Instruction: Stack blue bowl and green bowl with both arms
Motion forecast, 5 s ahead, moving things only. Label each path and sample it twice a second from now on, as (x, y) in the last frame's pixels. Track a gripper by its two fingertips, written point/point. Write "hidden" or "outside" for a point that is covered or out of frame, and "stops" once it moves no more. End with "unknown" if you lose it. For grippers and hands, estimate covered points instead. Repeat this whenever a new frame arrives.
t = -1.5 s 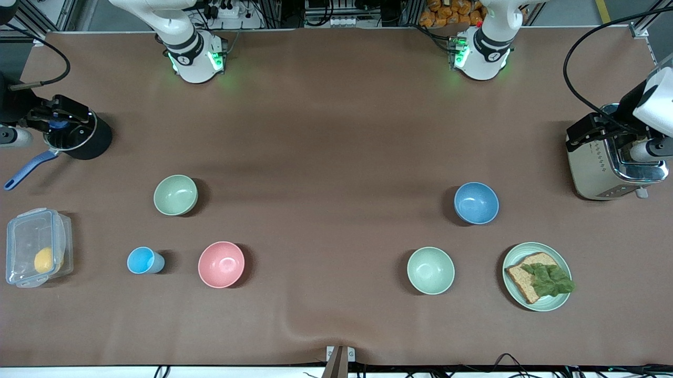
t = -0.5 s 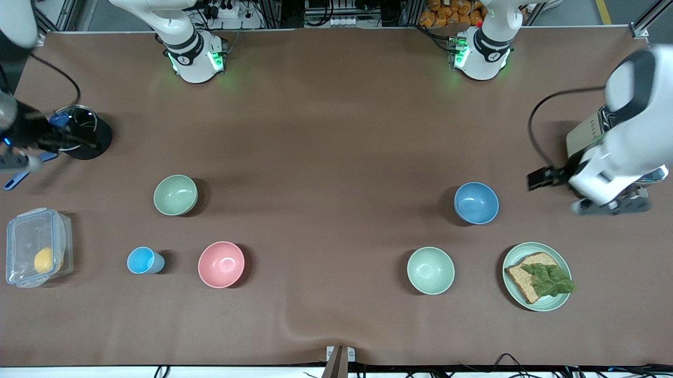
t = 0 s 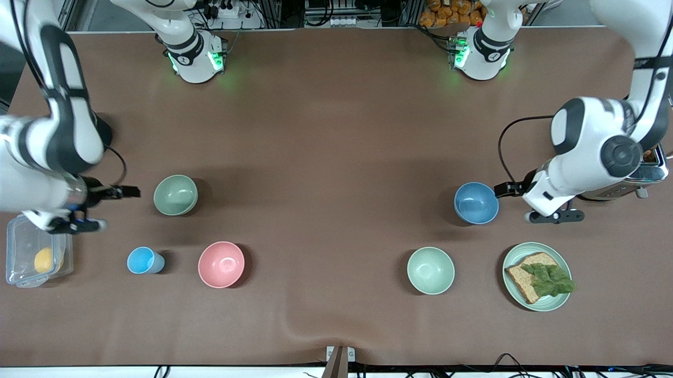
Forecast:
green bowl: (176, 195) (178, 195) (181, 195) (183, 194) (192, 198) (210, 190) (262, 177) (337, 162) (343, 169) stops
blue bowl: (476, 203) (475, 204) (474, 206) (473, 208) (471, 214) (452, 209) (452, 207) (452, 207) (444, 205) (426, 198) (411, 193)
robot's left gripper: (499, 196)/(530, 194) (484, 206)/(510, 204) (484, 208)/(503, 206) (491, 209)/(493, 208) (491, 215)/(492, 215) (472, 210)/(474, 210) (472, 208)/(473, 208) (472, 207)/(473, 207) (464, 205)/(465, 205) (444, 197)/(445, 197) (431, 192)/(432, 192)
robot's right gripper: (106, 195)/(137, 193) (142, 205)/(168, 201) (163, 201)/(181, 197) (171, 199)/(176, 198) (176, 202)/(179, 201) (194, 197)/(197, 196) (246, 187)/(249, 185) (323, 168)/(327, 166) (325, 173)/(328, 172) (321, 173)/(330, 171) (302, 180)/(328, 175)

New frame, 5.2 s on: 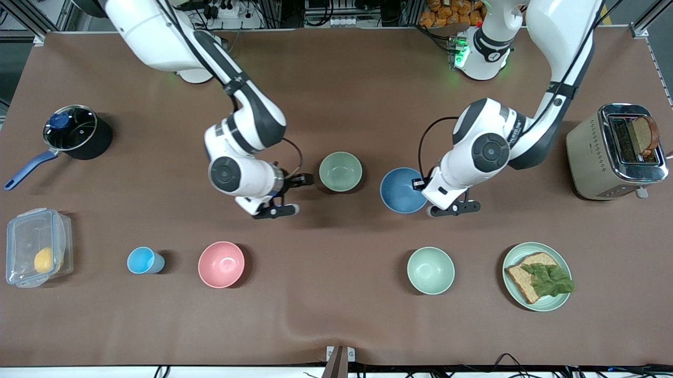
blue bowl: (405, 190) (391, 184) (384, 181) (384, 181) (384, 181) (384, 181) (384, 181) (384, 180) (372, 173) (356, 165) (340, 157)
robot's left gripper: (424, 189)/(426, 189) (406, 179)/(407, 179) (404, 178)/(405, 178) (404, 178)/(405, 178) (404, 178)/(405, 178) (404, 178)/(406, 178) (404, 178)/(406, 178) (404, 178)/(406, 178) (393, 170)/(394, 170) (371, 157)/(372, 157) (359, 155)/(360, 154)
robot's right gripper: (284, 186)/(311, 182) (257, 193)/(285, 189) (279, 194)/(307, 184) (288, 198)/(312, 181) (287, 200)/(310, 183) (283, 187)/(310, 185) (291, 188)/(315, 200) (302, 194)/(322, 210) (302, 187)/(322, 205) stops

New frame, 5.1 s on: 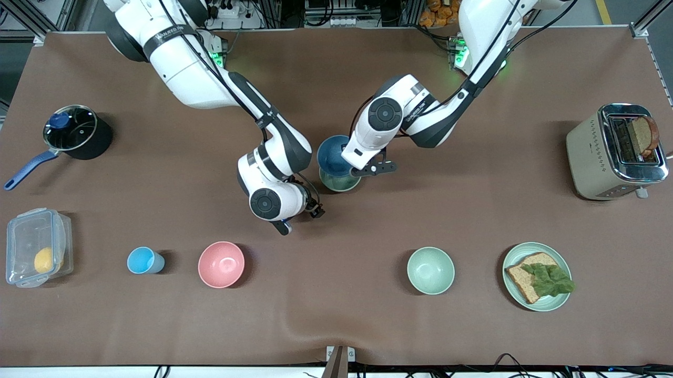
blue bowl: (338, 156) (338, 160) (339, 164) (340, 169) stops
robot's left gripper: (358, 154)/(359, 154) (356, 157)/(358, 157) (358, 162)/(359, 162) (358, 167)/(359, 167) (347, 175)/(367, 172) (372, 181)/(402, 172) (431, 182)/(465, 171) (505, 171)/(544, 159) (535, 158)/(576, 147) (575, 145)/(619, 137) (575, 144)/(619, 137)
robot's right gripper: (302, 185)/(320, 205) (302, 185)/(320, 206) (302, 186)/(320, 206) (306, 182)/(324, 203) (307, 181)/(325, 202) (301, 184)/(319, 203) (270, 190)/(295, 204) (259, 192)/(288, 200) (219, 195)/(250, 194) (147, 181)/(182, 172) (76, 159)/(114, 148)

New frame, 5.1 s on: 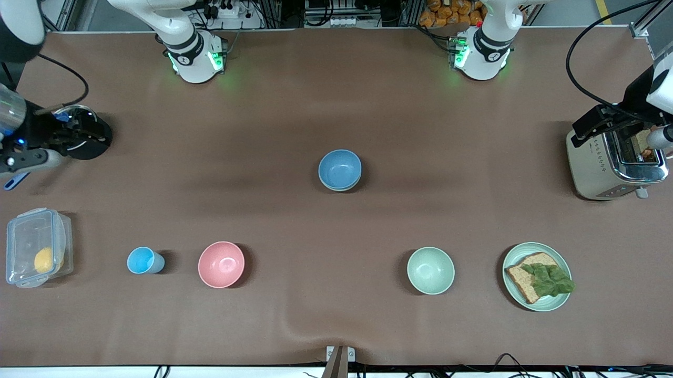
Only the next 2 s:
robot's right gripper: (70, 151)/(108, 143) (67, 142)/(105, 139) (54, 136)/(93, 133) (50, 139)/(90, 136) (44, 139)/(85, 137)

